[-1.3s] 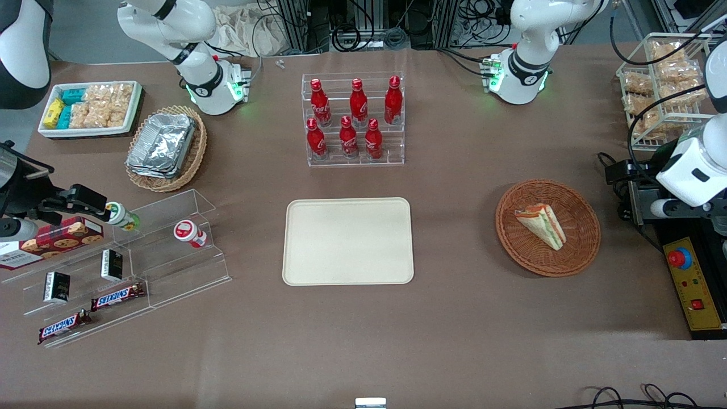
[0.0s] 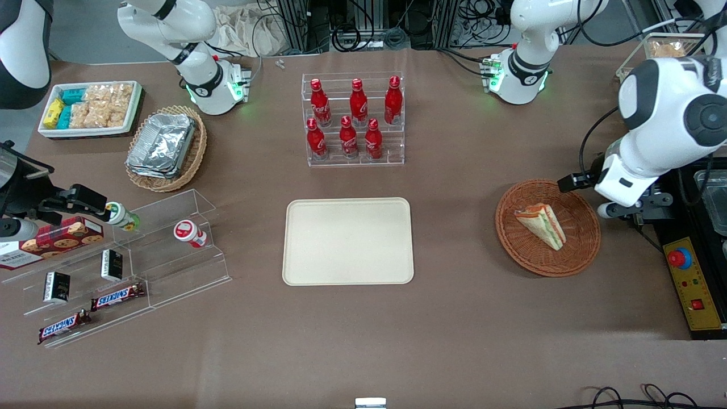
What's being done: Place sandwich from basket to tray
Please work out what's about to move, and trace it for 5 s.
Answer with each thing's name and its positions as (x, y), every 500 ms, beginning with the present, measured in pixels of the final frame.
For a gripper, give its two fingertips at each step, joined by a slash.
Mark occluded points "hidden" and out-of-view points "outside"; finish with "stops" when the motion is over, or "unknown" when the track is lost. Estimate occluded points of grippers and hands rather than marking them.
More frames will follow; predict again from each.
triangular sandwich: (543, 225) (543, 225) (543, 225) (543, 225) (543, 225) (545, 213) (540, 202) (486, 203) (434, 219) (412, 229) (402, 233)
gripper: (563, 191)/(600, 183) (550, 206)/(580, 194) (541, 219)/(565, 202) (536, 219)/(558, 203) (541, 217)/(547, 212) (541, 203)/(546, 200) (552, 185)/(558, 183) (482, 179)/(488, 179) (436, 196)/(440, 197) (408, 212)/(412, 212) (398, 219)/(402, 220)

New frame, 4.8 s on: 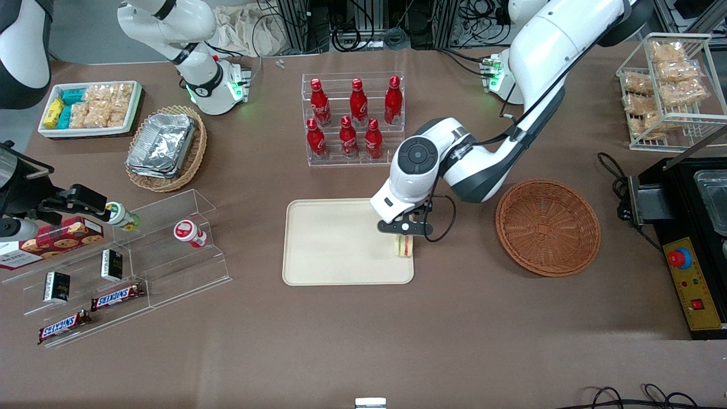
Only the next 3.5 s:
gripper: (400, 215)/(404, 216) (396, 219)/(399, 220) (390, 220)/(407, 220) (413, 213)/(447, 210) (463, 199)/(501, 200) (532, 187)/(575, 191) (575, 172)/(621, 173) (580, 173)/(626, 173)

